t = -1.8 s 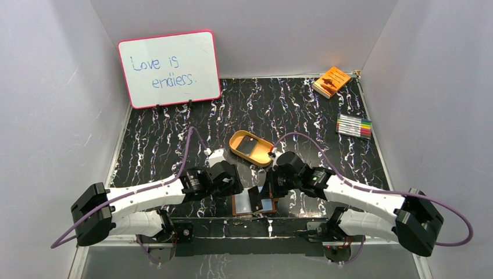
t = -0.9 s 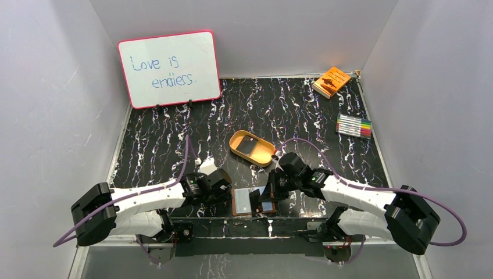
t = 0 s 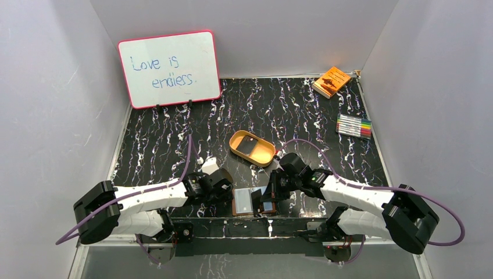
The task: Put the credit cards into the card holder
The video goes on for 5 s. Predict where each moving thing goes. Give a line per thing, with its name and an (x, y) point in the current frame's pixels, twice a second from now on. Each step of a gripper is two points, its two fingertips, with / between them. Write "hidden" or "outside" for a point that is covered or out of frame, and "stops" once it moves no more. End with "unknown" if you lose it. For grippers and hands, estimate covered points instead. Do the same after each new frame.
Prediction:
black credit card: (257, 201) (256, 202) (254, 202) (253, 201) (252, 200) (251, 200) (249, 199) (248, 198) (246, 197) (243, 198) (242, 198)
robot's left gripper: (219, 199)/(232, 195) (220, 198)/(233, 195) (222, 198)/(233, 195) (227, 197)/(233, 195) (229, 196)/(234, 195) (228, 196)/(233, 195) (217, 202)/(222, 201) (222, 202)/(224, 201) (226, 202)/(227, 202) stops
robot's right gripper: (261, 199)/(261, 199) (260, 200)/(260, 200) (259, 201)/(259, 201) (257, 199)/(257, 199) (256, 197)/(256, 197) (255, 197)/(255, 197) (254, 196)/(254, 196) (253, 195)/(253, 195) (251, 195)/(251, 195) (247, 196)/(247, 196) (246, 196)/(248, 197)

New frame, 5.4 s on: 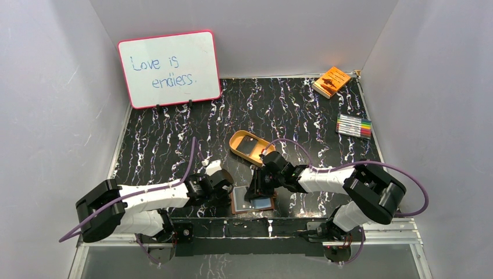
black credit card: (246, 145) (246, 145) (246, 145) (246, 145) (246, 145) (246, 145) (247, 145) (249, 145) (252, 144) (260, 139) (264, 147)
robot's left gripper: (229, 201)/(230, 201) (230, 200)/(231, 200) (215, 197)/(223, 195) (211, 190)/(224, 186) (210, 192)/(223, 187) (209, 193)/(222, 189) (209, 193)/(222, 189) (209, 194)/(222, 189) (209, 194)/(222, 189) (207, 194)/(220, 189) (206, 185)/(219, 181)
robot's right gripper: (245, 196)/(249, 197) (245, 195)/(251, 196) (248, 172)/(262, 172) (253, 144)/(265, 150) (248, 143)/(258, 149) (249, 146)/(255, 149) (251, 147)/(254, 149) (253, 148)/(254, 149) (255, 146)/(255, 146) (261, 131)/(261, 131) (268, 134)/(268, 134)

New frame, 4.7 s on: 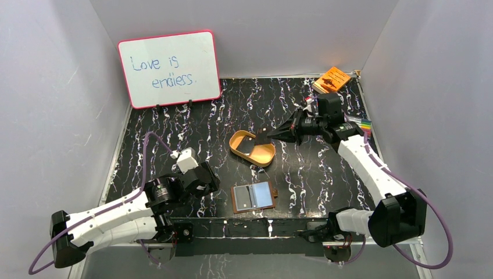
black credit card: (263, 136) (268, 163) (276, 194) (278, 195) (281, 196) (280, 198) (279, 202) (278, 204) (277, 205) (275, 206) (272, 205)
robot's left gripper: (206, 185)/(219, 181) (216, 186)/(230, 184) (236, 191)/(249, 190) (251, 186)/(265, 185) (252, 188)/(265, 187) (256, 188)/(260, 188) (256, 188)/(258, 188) (256, 188)/(258, 188) (256, 188)/(258, 188) (256, 188)/(260, 188) (257, 188)/(262, 188)
robot's right gripper: (268, 135)/(268, 135) (268, 157)/(268, 157) (279, 194)/(279, 194) (280, 194)/(280, 194) (285, 195)/(285, 195) (284, 196)/(284, 196) (282, 201)/(282, 201) (282, 203)/(282, 203) (282, 204)/(282, 204) (277, 205)/(277, 205) (276, 204)/(276, 204)

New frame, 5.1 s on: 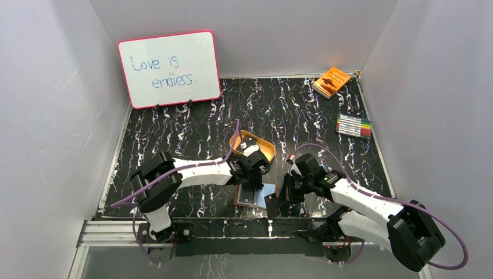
black credit card: (246, 194) (248, 193) (248, 193) (248, 193) (248, 193) (248, 193) (248, 193) (245, 194) (238, 198) (234, 199) (234, 199)
brown card holder with clear sleeves: (256, 196) (257, 195) (257, 195) (257, 195) (257, 195) (257, 195) (257, 195) (254, 195) (247, 197) stops
robot's left gripper: (257, 188)/(261, 188) (258, 188)/(259, 188) (258, 188)/(259, 188) (258, 188)/(259, 188) (258, 188)/(259, 188) (258, 188)/(259, 188) (258, 188)/(259, 188) (256, 187)/(257, 186) (243, 188)/(251, 188) stops

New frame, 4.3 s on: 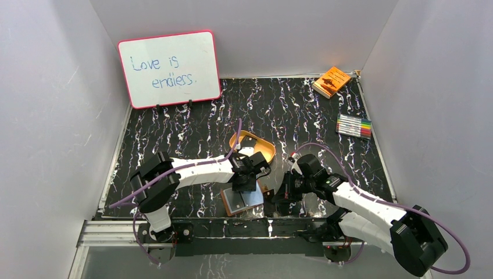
black credit card: (270, 202) (269, 202) (269, 203) (268, 203) (268, 203) (265, 201) (262, 200) (258, 200) (255, 200) stops
robot's left gripper: (241, 189)/(250, 189) (240, 189)/(249, 190) (244, 190)/(246, 190) (244, 190)/(245, 190) (244, 190)/(245, 190) (244, 190)/(246, 190) (240, 188)/(244, 189) (238, 184)/(247, 185) (235, 183)/(245, 183) (233, 180)/(247, 179) (231, 184)/(244, 183)
robot's right gripper: (273, 200)/(273, 200) (271, 201)/(271, 201) (273, 201)/(273, 201) (274, 200)/(274, 200) (272, 201)/(272, 201) (269, 202)/(269, 202) (264, 198)/(264, 198) (261, 199)/(261, 199) (257, 198)/(257, 198) stops

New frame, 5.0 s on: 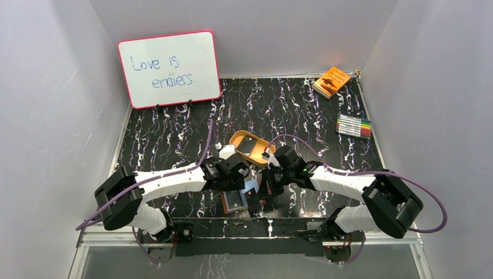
robot's left gripper: (232, 186)/(242, 185) (232, 186)/(242, 185) (232, 185)/(242, 182) (243, 182)/(251, 180) (244, 184)/(251, 182) (244, 186)/(248, 185) (244, 186)/(245, 186) (244, 187)/(245, 187) (243, 187)/(247, 186) stops

